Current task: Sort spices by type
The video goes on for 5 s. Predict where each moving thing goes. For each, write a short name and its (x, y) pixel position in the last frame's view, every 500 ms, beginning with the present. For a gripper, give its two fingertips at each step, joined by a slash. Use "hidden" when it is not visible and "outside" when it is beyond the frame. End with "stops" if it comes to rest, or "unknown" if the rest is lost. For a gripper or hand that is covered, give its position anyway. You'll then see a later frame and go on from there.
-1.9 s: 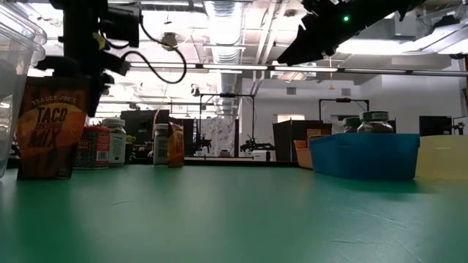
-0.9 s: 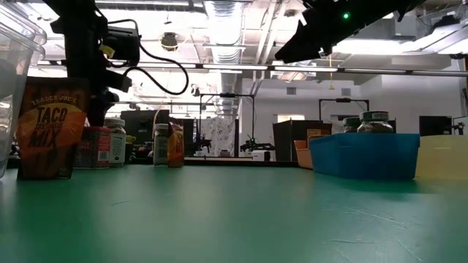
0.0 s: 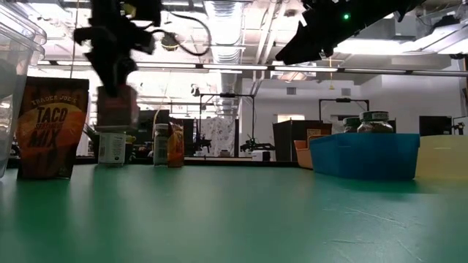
red smoked paprika tin: (117, 107) (195, 124) (209, 146) (205, 149) (204, 150) (204, 150) (204, 150) (204, 150) (203, 150) (218, 131) (256, 107)
robot's left gripper: (121, 100)/(114, 96) (194, 114)/(191, 111) (209, 133)/(208, 133) (200, 126)/(197, 128) (222, 71)/(227, 67) (189, 48)/(196, 40) (168, 34)/(173, 22) (167, 39)/(172, 27) (163, 35)/(168, 23) (163, 36)/(168, 23) (161, 51)/(165, 40)
robot's right gripper: (276, 58)/(284, 63) (280, 62)/(288, 67) (296, 48)/(301, 56) (295, 46)/(300, 55) (296, 57)/(302, 64) (280, 60)/(287, 68) (205, 83)/(213, 88) (186, 118)/(194, 120) (193, 139)/(200, 138) (198, 143)/(202, 143) (251, 107)/(255, 110)

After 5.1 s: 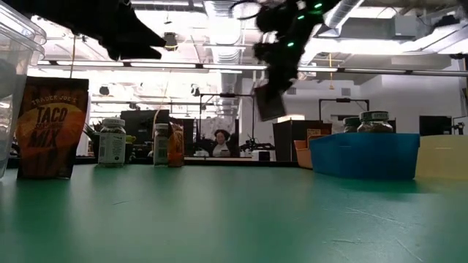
red smoked paprika tin: (270, 102) (336, 99) (376, 120) hidden hidden hidden hidden hidden hidden hidden hidden
robot's left gripper: (162, 55)/(166, 44) (167, 67)/(172, 54) (168, 65)/(172, 51) (169, 62)/(172, 47) (170, 60)/(172, 44) (170, 58)/(173, 40) (174, 38)/(176, 23) (174, 28)/(177, 17) stops
robot's right gripper: (264, 104)/(269, 105) (327, 101)/(338, 100) (367, 118)/(379, 113) (367, 126)/(381, 122) (364, 132)/(378, 127) (370, 144)/(387, 140) (366, 143)/(383, 139) (362, 143)/(379, 139) (367, 145)/(383, 141) (365, 138)/(382, 134) (374, 141)/(390, 136)

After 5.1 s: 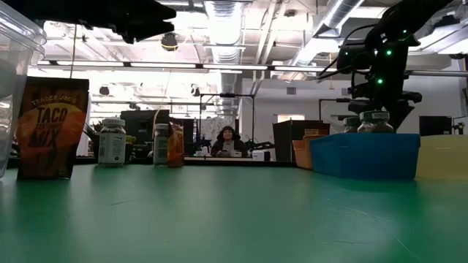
white-lidded glass spice jar: (112, 142) (112, 142) (112, 142) (112, 142) (112, 142) (112, 142) (112, 142) (112, 142) (112, 142) (116, 142) (123, 142)
robot's left gripper: (174, 26)/(177, 14) (170, 27)/(170, 15) (147, 52)/(157, 45) (115, 76)/(121, 71) (97, 74)/(104, 71) (104, 105)/(104, 108) (111, 120)/(117, 121) (114, 112)/(120, 111) (106, 128)/(114, 125) (112, 129)/(115, 127) (120, 128)/(122, 125)
robot's right gripper: (373, 141)/(391, 136) (364, 129)/(387, 125) (284, 71)/(299, 77) (236, 61)/(248, 70) (228, 75)/(239, 80) (230, 79)/(240, 82) (231, 81)/(240, 84) (232, 82)/(241, 85) (231, 80)/(239, 84) (231, 80)/(239, 84) (236, 87)/(240, 88)

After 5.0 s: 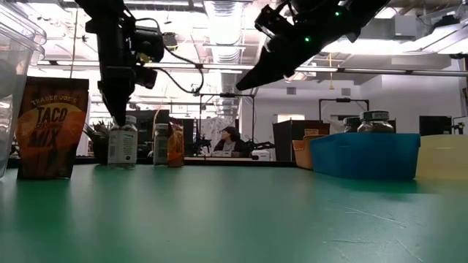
white-lidded glass spice jar: (123, 142) (143, 138) (140, 141) (140, 141) (140, 141) (140, 141) (140, 141) (140, 141) (140, 141) (140, 141) (149, 138)
robot's left gripper: (120, 128)/(122, 125) (141, 122)/(139, 117) (142, 121)/(139, 116) (162, 88)/(161, 85) (164, 50)/(171, 43) (152, 38)/(160, 32) (148, 36)/(156, 31) (148, 37)/(155, 32) (139, 28)/(148, 23) (139, 32)/(147, 28) (139, 32)/(147, 28)
robot's right gripper: (236, 87)/(240, 88) (239, 90)/(241, 91) (239, 90)/(241, 91) (230, 82)/(234, 84) (165, 85)/(176, 89) (133, 100)/(148, 104) (131, 93)/(144, 100) (130, 89)/(141, 97) (127, 98)/(138, 104) (127, 124)/(137, 128) (133, 120)/(140, 123)

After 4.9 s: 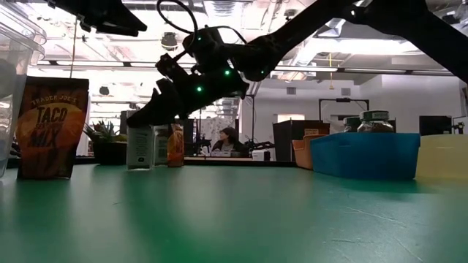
white-lidded glass spice jar: (140, 140) (185, 129) (266, 103) (344, 87) (395, 102) (406, 109) (406, 118) (404, 133) (406, 145) stops
robot's left gripper: (139, 32)/(147, 28) (141, 31)/(148, 26) (150, 35)/(154, 29) (151, 37)/(154, 31) (151, 37)/(154, 31) (155, 35)/(159, 29) (174, 36)/(178, 34) (176, 30)/(175, 23) (173, 34)/(172, 28) (156, 25)/(155, 16) (158, 64)/(163, 63)
robot's right gripper: (130, 122)/(138, 125) (170, 111)/(174, 115) (250, 78)/(253, 82) (327, 74)/(335, 77) (380, 91)/(392, 89) (389, 97)/(403, 96) (392, 103)/(411, 101) (388, 118)/(408, 118) (387, 130)/(410, 128) (381, 104)/(408, 102) (307, 47)/(323, 55)

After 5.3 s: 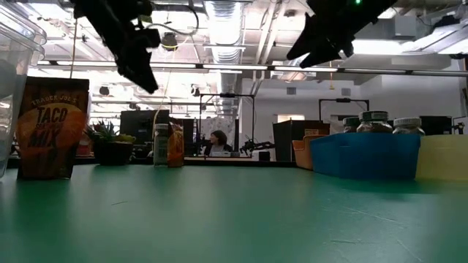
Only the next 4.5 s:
taco seasoning mix pouch: (50, 127) (50, 127) (50, 127) (50, 127) (51, 127) (87, 124) (144, 121) (189, 131) (203, 136) (208, 139)
robot's left gripper: (153, 92)/(158, 89) (151, 64)/(143, 51) (134, 71)/(118, 55) (109, 92)/(85, 75) (96, 108)/(75, 97) (92, 103)/(91, 103) (153, 101)/(153, 101) (200, 108)/(200, 108) (209, 116)/(209, 116) (213, 115)/(212, 115)
robot's right gripper: (288, 56)/(301, 65) (287, 73)/(299, 78) (287, 75)/(301, 78) (287, 74)/(302, 76) (288, 72)/(302, 75) (288, 73)/(302, 75) (288, 73)/(302, 76) (310, 44)/(323, 49) (318, 48)/(329, 51) (318, 48)/(329, 50)

